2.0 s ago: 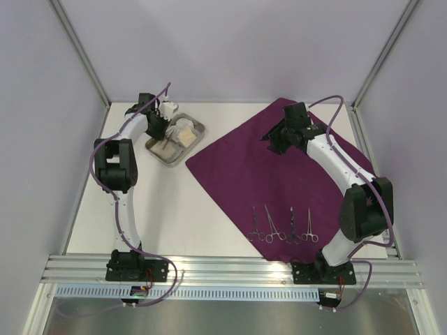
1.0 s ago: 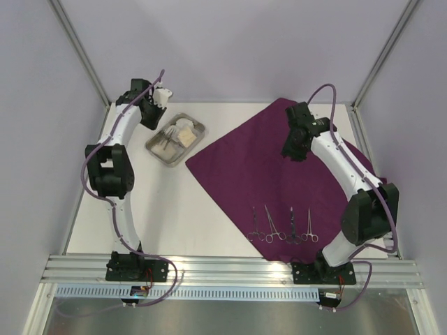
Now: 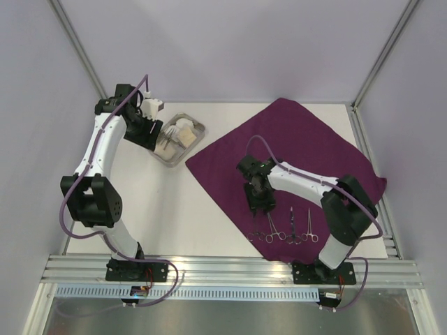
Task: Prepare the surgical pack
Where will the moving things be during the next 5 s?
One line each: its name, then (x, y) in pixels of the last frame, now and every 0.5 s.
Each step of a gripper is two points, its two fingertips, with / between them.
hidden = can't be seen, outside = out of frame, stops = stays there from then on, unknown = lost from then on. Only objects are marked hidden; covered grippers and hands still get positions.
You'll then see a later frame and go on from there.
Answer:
slim steel scissors: (256, 228) (256, 228) (256, 227) (250, 215) (234, 184) (218, 152) (215, 148) (214, 148) (206, 147) (171, 138) (166, 139)
robot's left gripper: (142, 144)/(154, 150) (145, 145)/(157, 150) (145, 146)/(157, 151) (148, 147)/(159, 151) (162, 144)/(171, 147) (192, 145)/(200, 152) (202, 149)/(207, 153) (204, 153)/(206, 154) (204, 155)/(204, 155) (165, 142)/(165, 142) (159, 144)/(159, 144)
robot's right gripper: (255, 215)/(264, 213) (253, 219)/(259, 218) (255, 217)/(255, 217) (249, 205)/(249, 205) (229, 149)/(229, 149) (222, 141)/(222, 141) (220, 139)/(220, 139) (219, 139)/(219, 139) (216, 141)/(220, 144) (214, 144)/(224, 150) (215, 149)/(225, 154)

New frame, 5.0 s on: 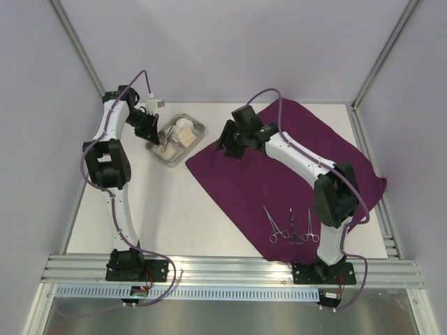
long steel forceps: (275, 226) (275, 226) (275, 226) (275, 226) (275, 226) (275, 226) (275, 226) (275, 226) (275, 226) (275, 226) (265, 209)
robot's left gripper: (159, 144)/(159, 144) (160, 146)/(160, 146) (155, 140)/(157, 141) (149, 134)/(153, 136) (140, 132)/(153, 135) (146, 141)/(159, 145) (146, 142)/(159, 145) (146, 142)/(159, 145) (146, 143)/(159, 146) (146, 143)/(159, 146) (150, 142)/(161, 145)
robot's right gripper: (215, 149)/(225, 154) (216, 152)/(226, 157) (216, 152)/(226, 157) (247, 162)/(256, 165) (271, 210)/(282, 211) (276, 221)/(279, 220) (277, 226)/(280, 226) (274, 226)/(277, 225) (276, 226)/(278, 225) (277, 226)/(277, 226) (268, 211)/(268, 211)

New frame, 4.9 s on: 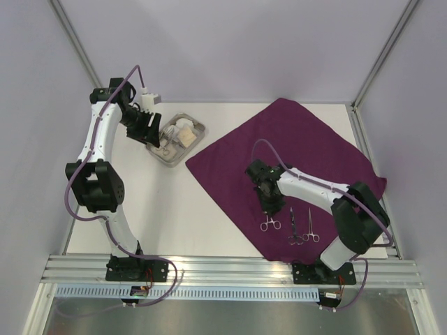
long steel forceps: (269, 214) (253, 191) (238, 169) (233, 167) (229, 164) (201, 141) (163, 137) (162, 139) (162, 138) (163, 142) (161, 142)
robot's left gripper: (148, 143)/(160, 146) (185, 158)/(192, 160) (215, 169)/(220, 172) (220, 172)/(225, 176) (223, 174)/(223, 174) (194, 152)/(194, 152) (156, 144)/(156, 144) (154, 145)/(154, 145) (154, 143)/(156, 144) (151, 143)/(152, 144) (145, 139)/(154, 145)
robot's right gripper: (271, 215)/(271, 215) (255, 193)/(255, 193) (240, 171)/(240, 171) (235, 167)/(235, 167) (233, 166)/(233, 166) (229, 163)/(237, 165) (233, 166)/(241, 167) (234, 169)/(242, 170) (234, 172)/(242, 173) (234, 173)/(242, 174) (251, 177)/(259, 177)

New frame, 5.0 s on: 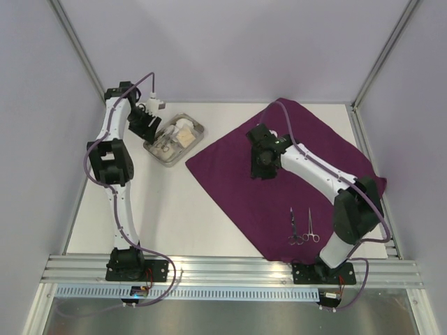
dark steel scissors: (294, 229) (294, 229) (294, 229) (295, 229) (292, 230) (285, 222) (277, 213) (271, 205) (269, 200) stops
robot's left gripper: (145, 138)/(153, 144) (149, 131)/(158, 137) (155, 139)/(164, 143) (154, 136)/(163, 141) (154, 136)/(163, 141) (155, 136)/(163, 141) (163, 137)/(171, 141) (208, 155)/(213, 159) (219, 165)/(223, 168) stops
robot's right gripper: (255, 178)/(262, 178) (286, 223)/(296, 223) (287, 224)/(293, 225) (291, 222)/(298, 223) (291, 224)/(293, 224) (288, 221)/(289, 221) (278, 209)/(279, 210) (270, 199)/(272, 199) (268, 194)/(271, 195) (267, 200)/(271, 201) (267, 201)/(270, 201)

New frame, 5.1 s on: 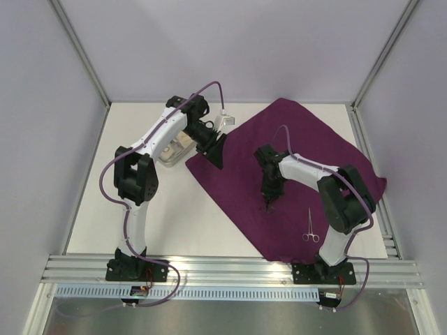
dark steel scissors: (268, 200) (267, 199) (262, 193) (255, 183) (250, 176) (248, 174) (243, 171) (227, 162) (181, 136) (159, 135) (160, 138)
robot's left gripper: (218, 165)/(223, 168) (218, 165)/(222, 168) (219, 165)/(223, 168) (229, 177)/(233, 180) (236, 179)/(241, 182) (239, 180)/(242, 183) (239, 180)/(239, 180) (228, 177)/(228, 177) (165, 141)/(165, 141) (156, 142)/(156, 142) (156, 145)/(156, 145)
robot's right gripper: (268, 201)/(269, 201) (266, 200)/(267, 200) (261, 194)/(262, 194) (255, 185)/(255, 185) (249, 177)/(249, 178) (247, 175)/(247, 175) (246, 174)/(246, 174) (241, 170)/(251, 174) (242, 165)/(253, 169) (242, 170)/(253, 173) (243, 173)/(253, 177)

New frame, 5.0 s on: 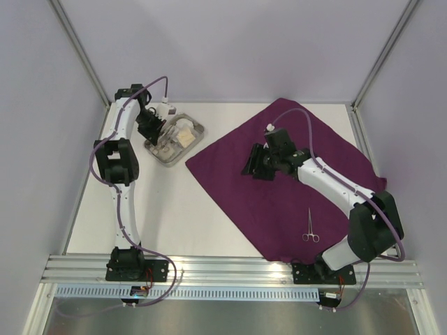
small shiny forceps: (310, 228) (310, 228) (310, 228) (310, 228) (310, 228) (310, 228) (310, 228) (310, 228) (309, 229) (302, 222) (300, 217)
robot's left gripper: (156, 145)/(156, 145) (156, 145)/(158, 146) (152, 142)/(154, 144) (146, 140)/(147, 141) (152, 146)/(154, 147) (151, 143)/(155, 145) (157, 144)/(162, 146) (158, 145)/(163, 146) (160, 145)/(165, 147) (160, 143)/(165, 144) (161, 141)/(166, 143)
robot's right gripper: (243, 173)/(253, 176) (243, 173)/(253, 177) (242, 174)/(253, 178) (244, 179)/(254, 183) (254, 184)/(264, 187) (305, 208)/(309, 210) (313, 222)/(314, 223) (311, 226)/(314, 227) (310, 228)/(311, 228) (303, 219)/(303, 219) (300, 218)/(303, 219)

